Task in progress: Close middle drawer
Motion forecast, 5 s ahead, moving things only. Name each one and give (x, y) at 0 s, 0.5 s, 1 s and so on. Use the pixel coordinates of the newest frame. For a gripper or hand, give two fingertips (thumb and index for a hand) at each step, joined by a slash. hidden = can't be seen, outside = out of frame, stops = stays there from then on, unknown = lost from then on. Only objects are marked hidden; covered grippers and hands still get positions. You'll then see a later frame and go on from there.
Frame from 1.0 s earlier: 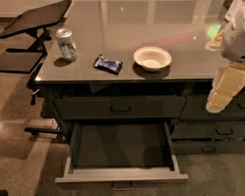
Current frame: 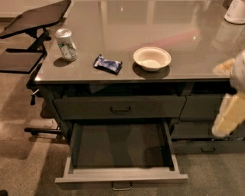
dark gray drawer with handle: (121, 153) (121, 153) (121, 153) (121, 153) (121, 153) (121, 153) (121, 153) (121, 153) (121, 153) (121, 151) (121, 146)
robot gripper: (214, 70)/(217, 134) (209, 101)/(212, 164) (205, 133)/(206, 194) (202, 136)/(202, 194) (188, 159)/(191, 194) (173, 180)/(179, 194) (162, 187)/(167, 194) (152, 194)/(155, 194) (144, 193)/(146, 194) (143, 185)/(145, 194) (142, 176)/(145, 194)
human hand: outside outside outside outside outside outside outside outside (38, 3)/(42, 2) (7, 13)/(12, 13) outside

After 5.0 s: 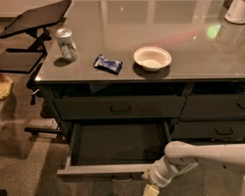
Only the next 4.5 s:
dark gray drawer with handle: (121, 146) (121, 136) (121, 128) (121, 128) (121, 128) (121, 128) (120, 123) (120, 118) stops
robot gripper: (142, 176)/(145, 194) (140, 163)/(141, 194) (138, 157)/(137, 194) (140, 155)/(138, 193) (144, 153)/(141, 179) (145, 150)/(143, 164) (147, 138)/(143, 161) (148, 128)/(142, 160) (147, 126)/(141, 157) (147, 125)/(141, 157)

